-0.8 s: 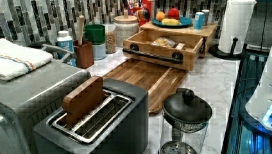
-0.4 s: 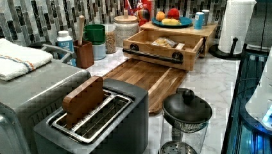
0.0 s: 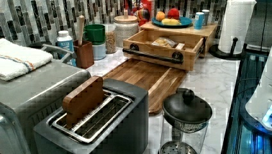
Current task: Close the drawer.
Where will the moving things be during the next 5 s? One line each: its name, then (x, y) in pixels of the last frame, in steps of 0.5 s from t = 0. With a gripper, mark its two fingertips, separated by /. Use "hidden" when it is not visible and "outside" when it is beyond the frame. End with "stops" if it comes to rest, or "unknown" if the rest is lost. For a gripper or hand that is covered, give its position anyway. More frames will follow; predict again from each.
wooden drawer with black handle: (164, 48) (164, 48) (164, 48) (164, 48) (164, 48) (164, 48) (166, 47) (167, 45) (171, 42) (175, 39) (176, 38)
robot gripper: outside (122, 17)/(141, 13) (119, 34)/(134, 29) (134, 56)/(138, 54) (143, 68)/(145, 67) (149, 69)/(150, 68) (149, 63)/(151, 62) (148, 57)/(150, 57) (150, 53)/(152, 52) (154, 48)/(156, 48) (155, 47)/(157, 47)

